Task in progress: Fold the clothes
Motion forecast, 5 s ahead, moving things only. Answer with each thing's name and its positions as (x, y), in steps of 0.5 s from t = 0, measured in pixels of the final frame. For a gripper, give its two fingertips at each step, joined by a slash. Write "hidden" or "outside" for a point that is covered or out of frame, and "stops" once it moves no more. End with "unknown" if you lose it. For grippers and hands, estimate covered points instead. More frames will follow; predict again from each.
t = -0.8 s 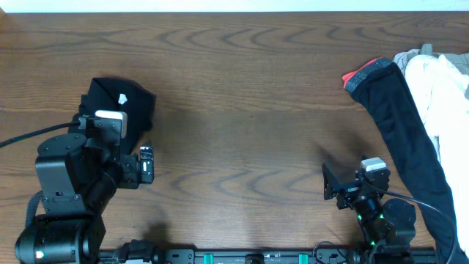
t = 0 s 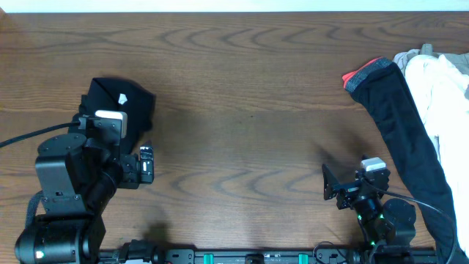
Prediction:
robot's left gripper: (102, 135)/(150, 141) (102, 135)/(150, 141) (102, 135)/(150, 141) (102, 135)/(150, 141) (102, 135)/(150, 141) (102, 135)/(150, 141) (102, 135)/(150, 141) (99, 138)/(148, 143) (93, 151)/(145, 155) (123, 151)/(166, 157) (134, 149)/(174, 156)

